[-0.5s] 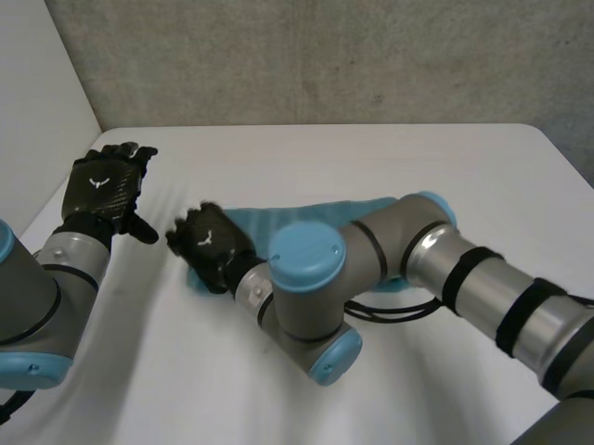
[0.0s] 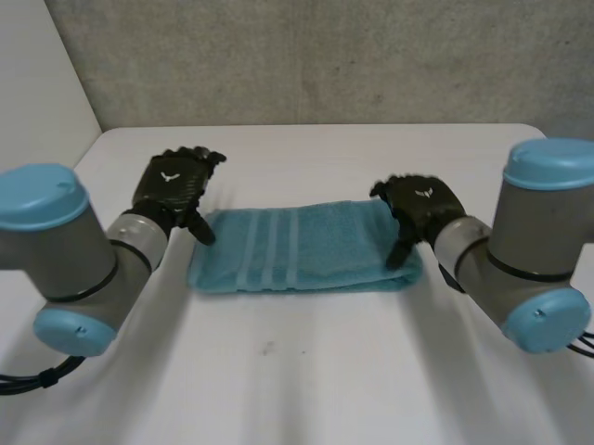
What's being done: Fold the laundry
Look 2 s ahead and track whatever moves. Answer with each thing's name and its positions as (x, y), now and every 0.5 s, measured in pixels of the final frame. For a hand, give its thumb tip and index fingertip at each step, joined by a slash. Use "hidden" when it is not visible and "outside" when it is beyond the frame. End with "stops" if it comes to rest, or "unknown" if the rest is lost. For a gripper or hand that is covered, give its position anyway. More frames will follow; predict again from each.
teal towel: (305, 248) (314, 248) (299, 262) stops
left robot hand: (211, 240)/(224, 159) (208, 251)/(221, 174) (196, 235)/(206, 151) (222, 254)/(234, 174) (249, 273)/(262, 197)
right robot hand: (391, 265)/(372, 193) (429, 268)/(425, 250) (313, 217)/(300, 195) (320, 241)/(305, 200) (328, 266)/(310, 205)

